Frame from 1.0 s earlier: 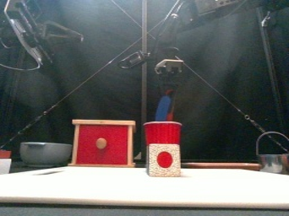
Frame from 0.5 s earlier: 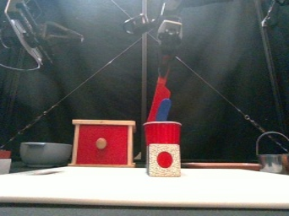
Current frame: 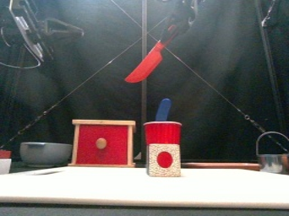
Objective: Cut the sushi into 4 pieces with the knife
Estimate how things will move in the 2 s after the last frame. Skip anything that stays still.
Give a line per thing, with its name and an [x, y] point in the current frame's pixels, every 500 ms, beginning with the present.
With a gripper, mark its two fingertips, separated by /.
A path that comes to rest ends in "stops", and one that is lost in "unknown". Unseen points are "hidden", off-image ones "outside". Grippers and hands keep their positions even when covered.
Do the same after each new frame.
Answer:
red plastic knife: [150, 61] [148, 47] [152, 54] [153, 61] [151, 65]
robot's left gripper: [76, 35]/[76, 35] [79, 33]/[79, 33] [94, 42]/[92, 31] [106, 58]/[104, 39] [122, 74]/[122, 59]
robot's right gripper: [161, 36]/[162, 37] [175, 29]/[175, 31] [185, 39]/[185, 40] [184, 43]/[183, 45] [182, 47]/[182, 48]

